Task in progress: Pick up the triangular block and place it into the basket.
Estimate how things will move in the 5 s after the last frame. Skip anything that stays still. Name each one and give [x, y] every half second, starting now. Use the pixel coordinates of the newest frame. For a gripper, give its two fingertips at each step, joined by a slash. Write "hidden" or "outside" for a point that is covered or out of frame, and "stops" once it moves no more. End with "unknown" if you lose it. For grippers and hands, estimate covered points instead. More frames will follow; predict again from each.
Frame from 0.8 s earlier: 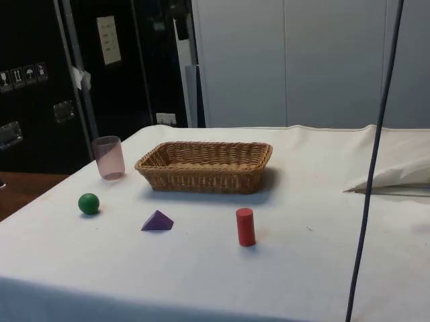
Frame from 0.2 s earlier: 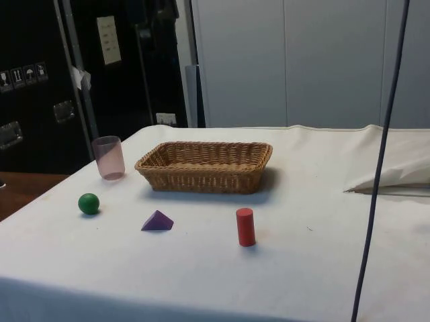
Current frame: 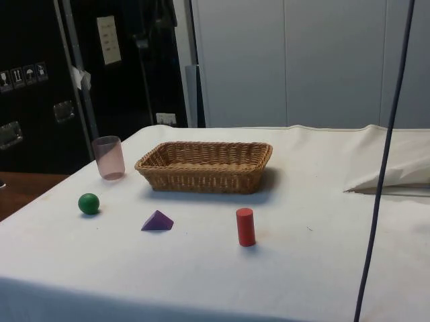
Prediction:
black two-finger gripper: [146, 64]/[168, 52] [137, 87]/[160, 72] [123, 113]/[147, 96] [122, 139]/[146, 120] [124, 165]/[147, 143] [135, 182]/[157, 160] [139, 195]/[160, 172] [140, 208]/[160, 184] [142, 219]/[161, 194] [144, 225]/[163, 200] [148, 225]/[164, 204]

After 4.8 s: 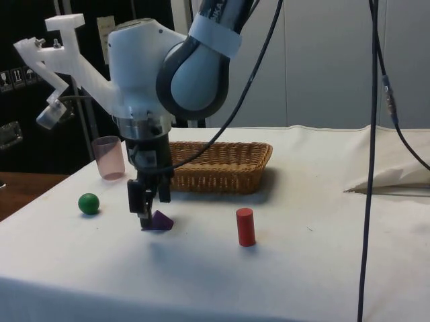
purple triangular block: [158, 222] [158, 221] [157, 214] [151, 186] [151, 161] [166, 150] [181, 140] [191, 141] [197, 150] [204, 160] [208, 163]
black two-finger gripper: [146, 226]/[165, 201] [151, 223]/[163, 208] [154, 215]/[159, 208] [146, 187]/[153, 180] [147, 163]/[153, 157] [163, 152]/[168, 147] [178, 141]/[183, 136] [189, 142]/[193, 138] [195, 152]/[199, 147] [201, 161]/[205, 156] [199, 165]/[208, 152]

